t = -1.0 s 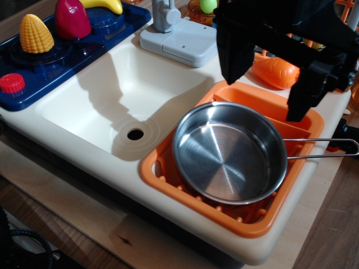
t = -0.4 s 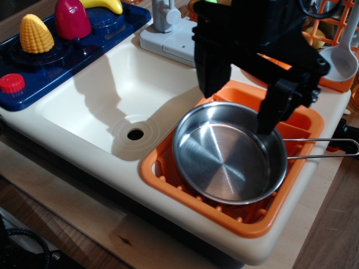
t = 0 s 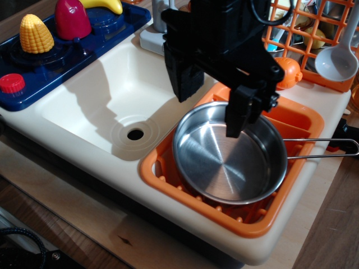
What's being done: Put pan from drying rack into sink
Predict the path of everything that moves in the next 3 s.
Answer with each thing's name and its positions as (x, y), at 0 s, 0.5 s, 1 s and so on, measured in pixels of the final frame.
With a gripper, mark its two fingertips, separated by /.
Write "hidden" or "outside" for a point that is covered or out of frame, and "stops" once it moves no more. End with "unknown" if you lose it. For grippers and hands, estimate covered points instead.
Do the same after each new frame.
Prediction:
steel pan with wire handle: (231, 153) (231, 153) (231, 153) (225, 147) (222, 128) (168, 91) (131, 81)
black robot gripper: (181, 102)/(232, 137) (158, 110)/(202, 141) (146, 125)/(185, 154) (157, 138)/(176, 150) (161, 107)/(176, 117) (116, 73)/(128, 80) (90, 66)/(99, 72)

